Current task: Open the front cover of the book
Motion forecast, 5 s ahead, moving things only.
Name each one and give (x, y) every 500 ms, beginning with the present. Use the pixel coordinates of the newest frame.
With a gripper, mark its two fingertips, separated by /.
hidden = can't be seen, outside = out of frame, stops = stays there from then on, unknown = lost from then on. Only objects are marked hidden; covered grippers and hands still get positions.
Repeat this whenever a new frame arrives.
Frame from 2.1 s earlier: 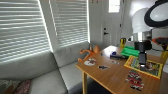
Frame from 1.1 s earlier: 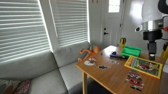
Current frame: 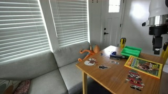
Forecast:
yellow paperback book: (144, 66) (144, 66) (144, 66) (144, 66) (144, 66) (144, 65) (142, 65) (139, 67) (139, 70) (138, 73) (136, 77)
gripper: (155, 50)/(156, 54) (156, 53)/(156, 55) (153, 58)/(154, 58) (148, 61)/(149, 60) (144, 62)/(145, 60) (141, 63)/(142, 59) (136, 64)/(137, 60) (130, 64)/(130, 60) (132, 67)/(130, 63) (135, 73)/(133, 74) (134, 77)/(134, 81)

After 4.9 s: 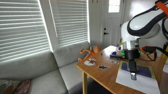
yellow paperback book: (137, 77) (134, 75) (132, 74) (131, 74) (130, 74) (131, 74) (131, 73) (130, 73) (130, 72) (130, 72) (132, 67)
gripper: (135, 76)/(134, 80) (130, 75)/(131, 82) (127, 74)/(129, 82) (125, 73)/(128, 82) (125, 72)/(128, 82) (125, 72)/(129, 82) (126, 71)/(129, 82) (126, 71)/(129, 82) (126, 71)/(129, 81) (124, 68)/(126, 78) (121, 63)/(121, 72)

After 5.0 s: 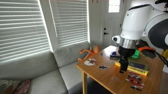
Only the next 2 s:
gripper: (121, 63)/(121, 72) (120, 59)/(119, 67) (120, 54)/(117, 61) (123, 46)/(120, 52) (134, 38)/(130, 42)

